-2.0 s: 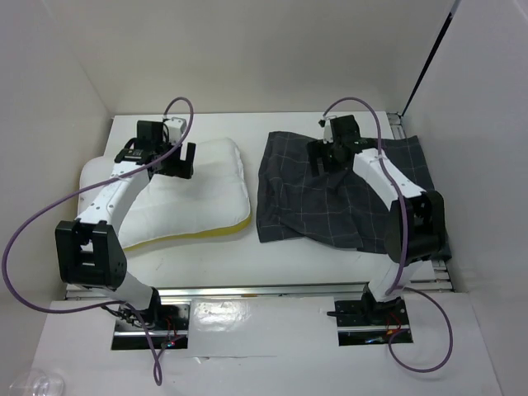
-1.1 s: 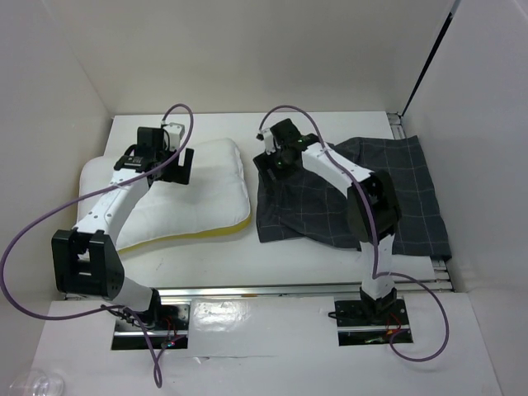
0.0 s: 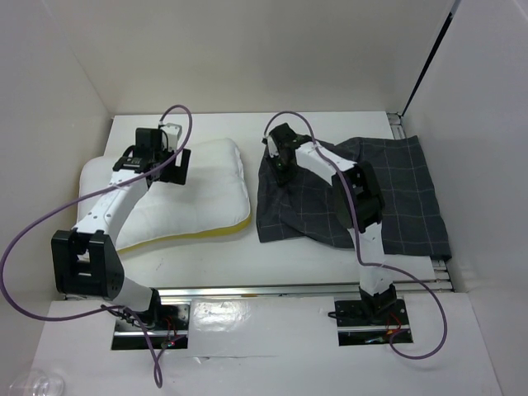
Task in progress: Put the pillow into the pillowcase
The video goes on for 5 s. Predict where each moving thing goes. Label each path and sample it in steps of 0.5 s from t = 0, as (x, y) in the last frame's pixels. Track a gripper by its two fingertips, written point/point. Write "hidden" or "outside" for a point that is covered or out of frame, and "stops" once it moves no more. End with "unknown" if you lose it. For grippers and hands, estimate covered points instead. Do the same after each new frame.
white pillow with yellow edge: (163, 196) (163, 196) (163, 196) (163, 196) (166, 192) (175, 180) (175, 178) (175, 185) (182, 192) (190, 207) (195, 193)
robot's left gripper: (155, 170)/(183, 176) (160, 167)/(187, 173) (174, 153)/(196, 166) (177, 179)/(187, 201) (180, 175)/(193, 197) (193, 166)/(205, 184) (199, 178)/(200, 179) (193, 181)/(193, 181) (195, 183)/(195, 183) (202, 204)/(202, 204) (214, 192)/(214, 192)
robot's right gripper: (280, 184)/(283, 183) (288, 166)/(288, 166) (292, 159)/(292, 159) (293, 167)/(293, 167) (292, 171)/(292, 171) (290, 170)/(290, 170) (287, 172)/(287, 172) (287, 171)/(287, 171) (282, 156)/(282, 156) (282, 156)/(282, 156) (264, 184)/(264, 184)

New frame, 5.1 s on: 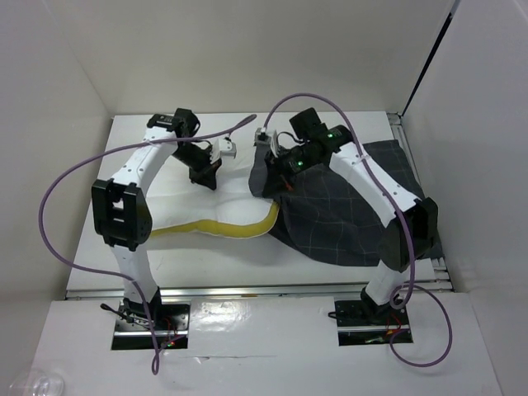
white pillow with yellow edge: (196, 188) (195, 176) (195, 172) (198, 166) (204, 161) (199, 165) (192, 168) (185, 189) (189, 202) (194, 204) (196, 205)
dark plaid pillowcase: (348, 202) (343, 203) (343, 203) (343, 200) (343, 194) (341, 191) (334, 187) (331, 187) (327, 183) stops
robot's left gripper: (215, 187)/(215, 187) (205, 172)/(205, 172) (207, 168)/(207, 168) (221, 165)/(221, 165) (220, 158)/(220, 158) (214, 163)/(214, 163) (213, 159)/(213, 159) (215, 170)/(215, 170) (214, 174)/(214, 174) (220, 172)/(220, 172) (220, 175)/(220, 175)
robot's right gripper: (263, 194)/(263, 194) (277, 212)/(277, 212) (262, 210)/(262, 210) (250, 196)/(250, 196) (249, 195)/(249, 195) (250, 200)/(250, 200) (232, 181)/(232, 181) (240, 164)/(240, 164) (227, 172)/(227, 172) (236, 164)/(246, 162) (266, 122)/(279, 118)

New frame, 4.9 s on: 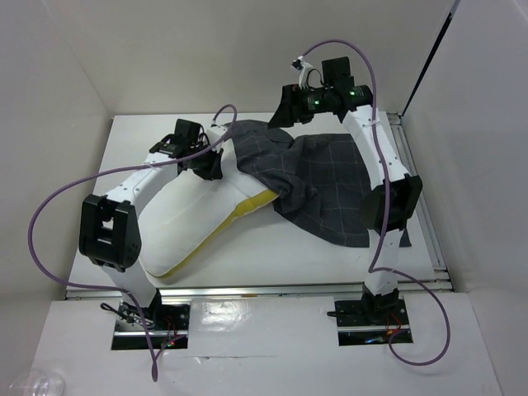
white pillow with yellow edge: (196, 205) (196, 207) (193, 211) (192, 213) (191, 213) (191, 213) (191, 213) (192, 213) (195, 216) (197, 216) (187, 196)
dark plaid pillowcase: (326, 181) (327, 184) (329, 188) (331, 192) (331, 192) (331, 192) (331, 192) (332, 192) (328, 186) (324, 179) (311, 173)
robot's left gripper: (220, 175)/(220, 175) (222, 183)/(222, 183) (222, 185)/(222, 185) (221, 187)/(221, 187) (222, 188)/(222, 188) (222, 188)/(222, 188) (222, 187)/(222, 187) (222, 187)/(222, 187) (223, 189)/(223, 189) (225, 188)/(225, 188) (211, 177)/(212, 177)
robot's right gripper: (267, 125)/(280, 121) (261, 123)/(276, 118) (226, 146)/(231, 140) (234, 153)/(244, 144) (229, 137)/(242, 128) (234, 136)/(247, 126) (239, 148)/(251, 140) (242, 144)/(242, 144) (218, 154)/(218, 154) (209, 160)/(223, 150) (261, 118)/(284, 108)

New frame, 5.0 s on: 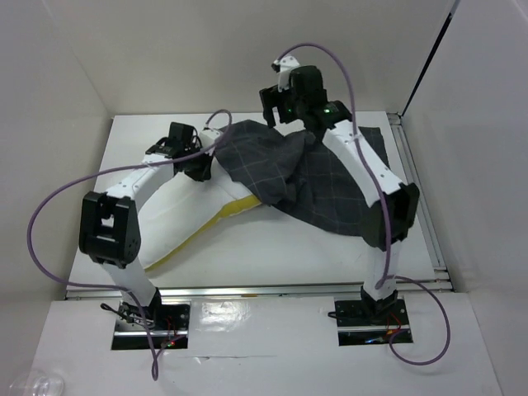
white pillow with yellow edge: (186, 194) (172, 175) (172, 175) (172, 174) (174, 169) (179, 156) (183, 147) (184, 149) (186, 149) (194, 150) (204, 155)
dark plaid pillowcase: (310, 172) (294, 154) (294, 154) (294, 154) (292, 150) (298, 147) (304, 145) (305, 145) (303, 152) (298, 174) (308, 188)
robot's left gripper: (207, 174)/(209, 176) (188, 148)/(209, 160) (192, 193)/(202, 220) (198, 195)/(208, 219) (205, 192)/(205, 192) (208, 151)/(208, 151) (206, 139)/(206, 139) (206, 141)/(206, 141) (203, 143)/(203, 143) (206, 150)/(206, 150) (204, 174)/(204, 174)
robot's right gripper: (263, 115)/(286, 105) (278, 161)/(297, 143) (279, 170)/(295, 155) (276, 166)/(293, 151) (274, 168)/(290, 152) (272, 174)/(288, 159) (262, 160)/(283, 146) (269, 144)/(279, 140) (237, 126)/(237, 126) (222, 168)/(222, 167) (254, 145)/(267, 136)

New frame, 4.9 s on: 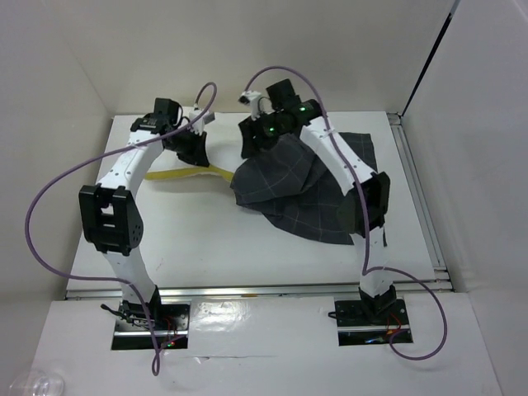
white pillow with yellow edge: (203, 152) (206, 166) (206, 167) (205, 167) (203, 169) (203, 171) (202, 191) (210, 211) (211, 216) (211, 217) (213, 221)
dark plaid pillowcase: (309, 186) (305, 195) (305, 195) (304, 194) (298, 193) (297, 194) (314, 191) (327, 178) (325, 174) stops
robot's left gripper: (207, 164)/(207, 164) (193, 189)/(200, 195) (185, 151)/(195, 158) (190, 142)/(203, 150) (199, 143)/(213, 149) (210, 154)/(210, 154) (216, 156)/(216, 156) (220, 178)/(220, 178) (204, 136)/(215, 145) (189, 166)/(202, 171) (195, 190)/(204, 191)
robot's right gripper: (242, 156)/(253, 147) (262, 134)/(277, 126) (259, 156)/(272, 149) (255, 145)/(255, 145) (251, 141)/(251, 141) (249, 138)/(249, 138) (250, 140)/(250, 140) (241, 143)/(241, 143) (240, 149)/(240, 149) (242, 146)/(242, 146) (243, 145)/(243, 145)

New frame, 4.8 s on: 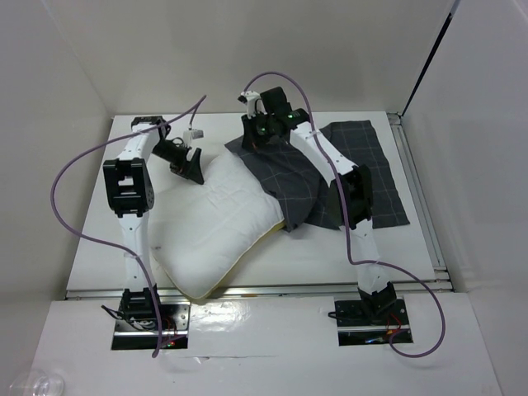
white pillow with yellow edge: (211, 219) (217, 226) (209, 197) (203, 178) (203, 177) (203, 177) (203, 179) (203, 179) (203, 187) (203, 194) (201, 203)
dark plaid pillowcase: (325, 174) (325, 173) (319, 174) (316, 173) (318, 171) (320, 171) (318, 169) (307, 159) (303, 154) (298, 150) (292, 148)
robot's left gripper: (193, 180)/(203, 184) (198, 194)/(204, 193) (202, 170)/(202, 170) (208, 127)/(208, 127) (210, 131)/(210, 131) (215, 129)/(215, 129) (216, 132)/(216, 132) (216, 129)/(216, 129) (224, 127)/(224, 127) (226, 129)/(232, 140) (211, 117)/(233, 141)
robot's right gripper: (242, 145)/(242, 145) (243, 145)/(243, 145) (244, 145)/(244, 145) (244, 136)/(252, 132) (256, 106)/(269, 102) (254, 104)/(261, 102) (241, 112)/(241, 112) (211, 115)/(211, 115) (207, 115)/(207, 115) (204, 115)/(204, 115) (209, 111)/(209, 111)

